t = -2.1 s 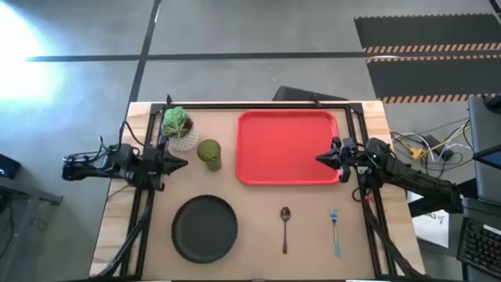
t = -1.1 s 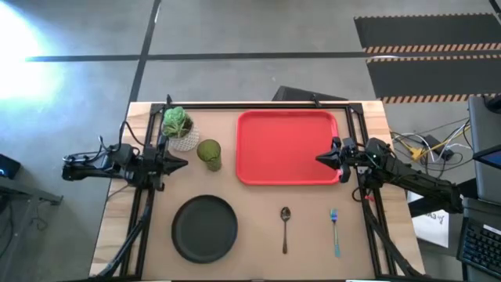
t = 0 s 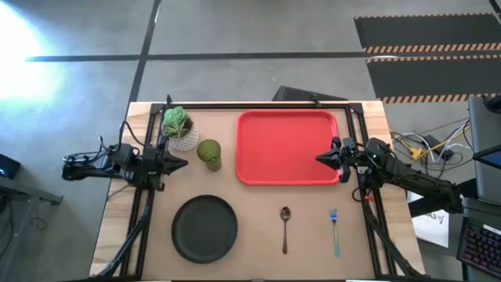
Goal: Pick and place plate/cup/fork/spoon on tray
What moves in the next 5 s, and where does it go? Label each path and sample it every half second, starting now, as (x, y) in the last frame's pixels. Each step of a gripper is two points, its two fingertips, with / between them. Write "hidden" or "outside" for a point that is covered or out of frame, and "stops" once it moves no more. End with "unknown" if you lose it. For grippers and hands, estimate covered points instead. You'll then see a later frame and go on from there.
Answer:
robot's left gripper: (189, 163)/(189, 163) (189, 163)/(189, 163) (183, 157)/(183, 157) (173, 142)/(173, 142) (166, 129)/(166, 129) (176, 112)/(178, 122) (191, 116)/(197, 123) (192, 111)/(199, 118) (189, 119)/(195, 126) (201, 135)/(208, 145) (200, 136)/(208, 145)
robot's right gripper: (316, 159)/(316, 159) (316, 159)/(316, 159) (316, 158)/(316, 158) (324, 142)/(324, 142) (345, 124)/(345, 124) (332, 106)/(333, 100) (317, 113)/(319, 107) (302, 139)/(305, 134) (287, 145)/(289, 139) (294, 139)/(294, 132) (299, 137)/(299, 130)

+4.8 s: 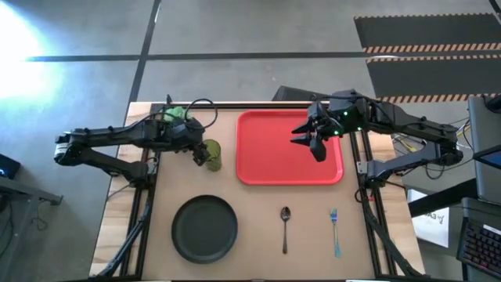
green translucent cup: (210, 154) (210, 154) (210, 154) (213, 151) (230, 134) (247, 121) (249, 120) (252, 119) (253, 121) stops
robot's left gripper: (199, 135)/(207, 145) (200, 136)/(207, 145) (202, 136)/(209, 145) (208, 143)/(209, 143) (228, 119)/(228, 119) (243, 109)/(243, 109) (241, 101)/(241, 101) (246, 107)/(246, 107) (248, 110)/(248, 110) (249, 113)/(249, 113) (251, 109)/(252, 111)

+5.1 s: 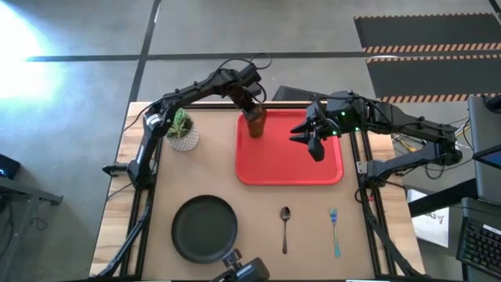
robot's left gripper: (251, 109)/(252, 111) (244, 97)/(248, 102) (201, 104)/(205, 110) (174, 115)/(176, 122) (173, 123)/(175, 130) (176, 124)/(178, 131) stops
robot's right gripper: (298, 136)/(298, 130) (298, 136)/(298, 130) (303, 143)/(304, 138) (325, 182)/(327, 179) (341, 222)/(346, 219) (334, 245)/(339, 242) (332, 233)/(337, 231) (336, 237)/(341, 235) (332, 241)/(336, 239) (332, 238)/(336, 236) (327, 233)/(327, 233)

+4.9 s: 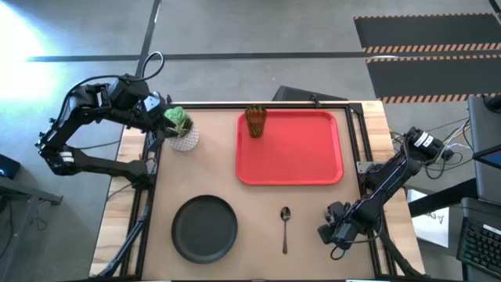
iridescent blue fork: (337, 228) (312, 207) (310, 179) (323, 168) (331, 159) (323, 158) stops
robot's right gripper: (331, 236)/(332, 236) (311, 211)/(311, 211) (309, 182)/(309, 182) (330, 164)/(330, 164) (328, 168)/(328, 168) (320, 164)/(320, 164) (318, 154)/(318, 154) (320, 157)/(320, 157) (318, 157)/(318, 157) stops

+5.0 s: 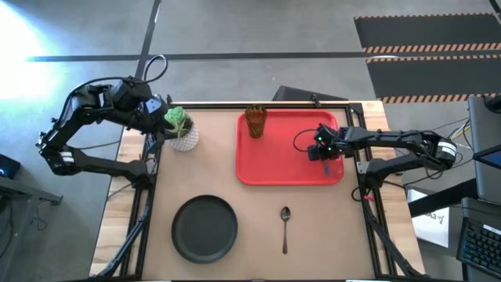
robot's right gripper: (316, 155)/(318, 155) (311, 143)/(312, 142) (294, 172)/(295, 172) (291, 221)/(293, 220) (287, 237)/(289, 235) (286, 237)/(293, 232) (281, 240)/(288, 235) (277, 233)/(285, 230) (279, 232)/(287, 230) (282, 230)/(287, 230) (286, 229)/(286, 229)

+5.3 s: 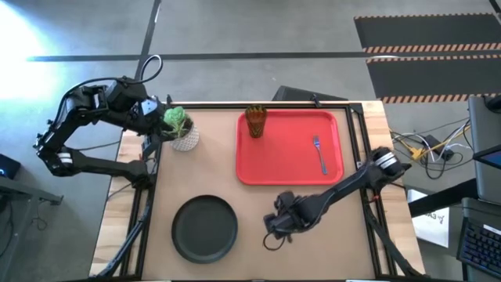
dark metal spoon: (284, 219) (297, 183) (309, 148) (307, 150) (306, 156) (310, 155) (309, 156) (309, 155) (309, 152) (309, 149) (313, 150)
robot's right gripper: (282, 218)/(282, 218) (311, 165)/(311, 165) (314, 139)/(314, 139) (308, 148)/(308, 148) (306, 157)/(306, 157) (306, 154)/(306, 154) (303, 157)/(303, 157) (304, 156)/(304, 156) (303, 153)/(303, 153) (303, 147)/(303, 147) (306, 149)/(306, 149)

